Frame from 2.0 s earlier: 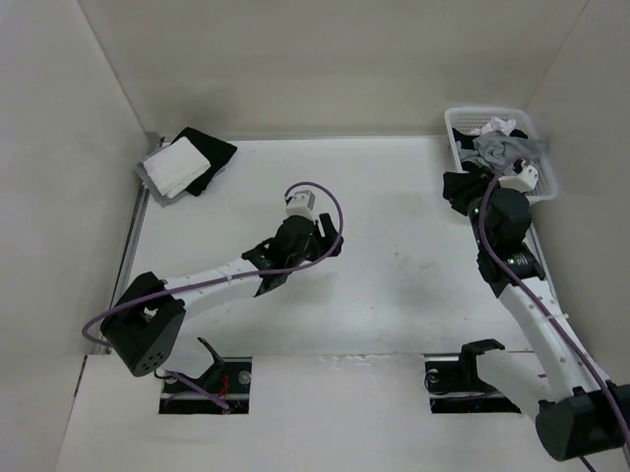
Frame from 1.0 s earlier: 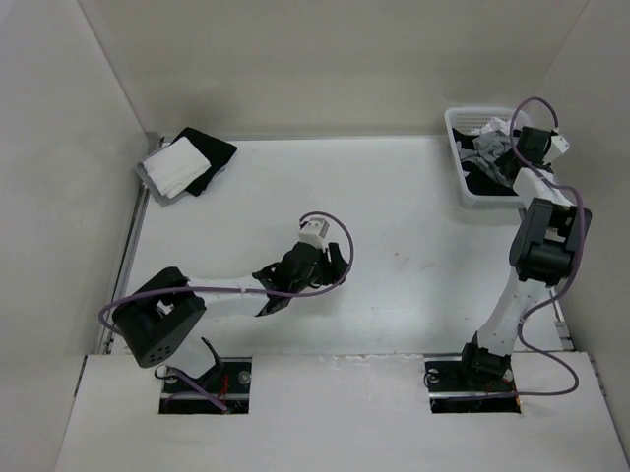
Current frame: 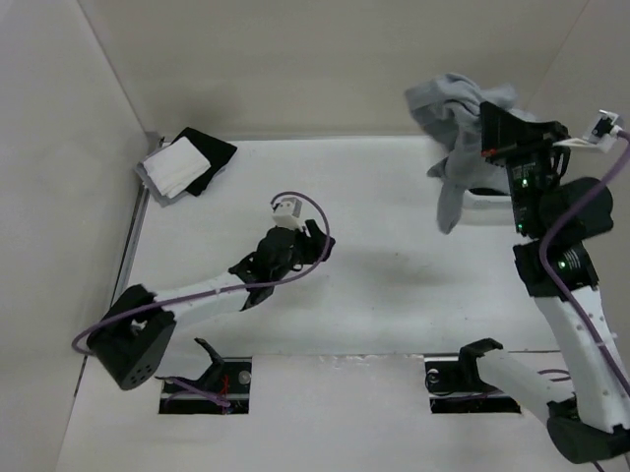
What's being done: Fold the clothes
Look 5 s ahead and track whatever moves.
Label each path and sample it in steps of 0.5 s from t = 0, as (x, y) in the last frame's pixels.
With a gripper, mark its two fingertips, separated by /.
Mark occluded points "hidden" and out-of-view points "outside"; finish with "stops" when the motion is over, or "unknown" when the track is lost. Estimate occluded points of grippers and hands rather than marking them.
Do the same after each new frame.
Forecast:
gray tank top: (461, 138) (338, 238) (341, 228) (347, 226) (349, 228) (351, 230) (345, 238) (320, 236) (327, 229) (334, 220) (335, 216)
robot's left gripper: (316, 239)/(332, 239) (256, 243)/(270, 236) (266, 264)/(280, 259) (269, 267)/(283, 262) (299, 278)/(316, 276) (320, 266)/(326, 265) (308, 221)/(310, 221) (190, 133)/(191, 132) (234, 116)/(238, 115) (256, 137)/(270, 132) (255, 245)/(269, 239)
robot's right gripper: (483, 101)/(483, 101) (356, 193)/(356, 193) (337, 250)/(337, 250) (327, 283)/(335, 282) (364, 266)/(364, 266) (373, 265)/(373, 265) (382, 231)/(382, 231) (435, 165)/(435, 165) (404, 124)/(404, 124) (379, 123)/(389, 127) (374, 264)/(382, 266)

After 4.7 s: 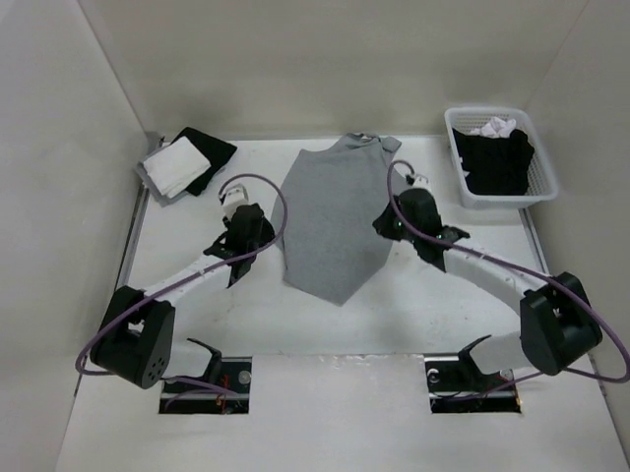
gray tank top: (337, 216) (333, 215) (330, 214) (319, 232) (318, 234) (318, 234) (318, 234) (318, 231) (317, 224) (325, 201) (326, 204)
robot's left gripper: (254, 232)/(267, 227) (270, 237)/(277, 233) (260, 212)/(262, 211) (255, 222)/(263, 218) (241, 263)/(249, 259) (247, 267)/(254, 262) (245, 261)/(248, 260) (245, 267)/(247, 265) (228, 196)/(231, 194) (109, 106)/(111, 104) (222, 108)/(225, 106)
robot's right gripper: (375, 223)/(376, 224) (372, 270)/(377, 271) (377, 259)/(377, 259) (379, 242)/(382, 243) (384, 264)/(384, 264) (384, 274)/(389, 275) (385, 284)/(394, 287) (381, 283)/(381, 283) (405, 215)/(405, 215) (535, 101)/(535, 101) (430, 72)/(430, 72)

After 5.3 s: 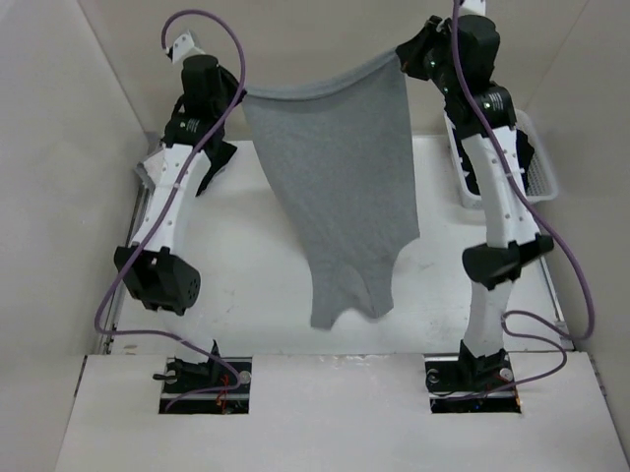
gray tank top: (345, 177) (330, 81) (327, 215) (319, 260) (322, 232) (326, 220) (329, 211) (328, 210) (325, 214) (315, 277) (316, 264)
robot's left gripper: (234, 83)/(237, 81) (199, 45)/(202, 43) (235, 239)/(237, 238) (235, 271)/(237, 270) (257, 184)/(260, 182) (259, 173)/(269, 166) (247, 241)/(257, 233) (254, 238)/(259, 232) (252, 233)/(254, 232) (223, 220)/(225, 219) (249, 205)/(251, 203)
robot's right gripper: (399, 46)/(399, 46) (435, 37)/(435, 37) (384, 275)/(384, 275) (379, 346)/(379, 346) (396, 206)/(396, 206) (390, 182)/(397, 187) (383, 251)/(388, 254) (378, 256)/(383, 259) (381, 249)/(381, 249) (401, 264)/(401, 264) (384, 209)/(384, 209)

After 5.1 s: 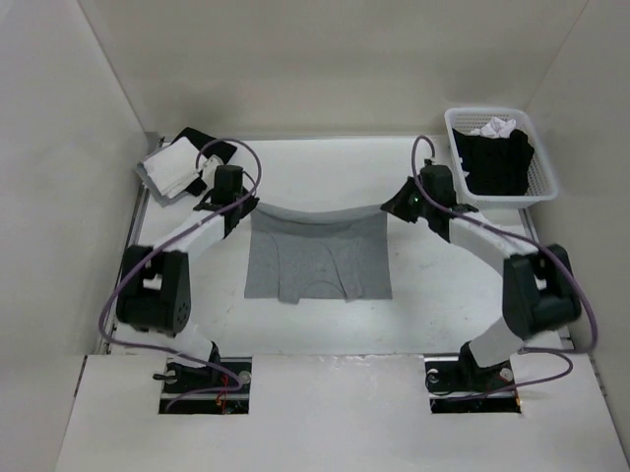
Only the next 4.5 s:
gray tank top: (318, 254) (318, 243) (319, 252) (328, 254) (342, 254) (345, 255) (336, 257) stops
robot's left gripper: (250, 201)/(252, 199) (250, 210)/(252, 208) (246, 257)/(249, 254) (237, 259)/(243, 254) (267, 262)/(273, 258) (284, 259)/(290, 256) (265, 249)/(270, 245) (283, 265)/(289, 261) (259, 269)/(270, 263) (253, 268)/(265, 262)
robot's right gripper: (383, 206)/(383, 206) (392, 223)/(392, 223) (386, 270)/(386, 270) (388, 273)/(397, 279) (393, 260)/(393, 260) (384, 227)/(384, 227) (299, 257)/(310, 254) (356, 259)/(356, 259) (412, 248)/(421, 253) (407, 255)/(416, 260)

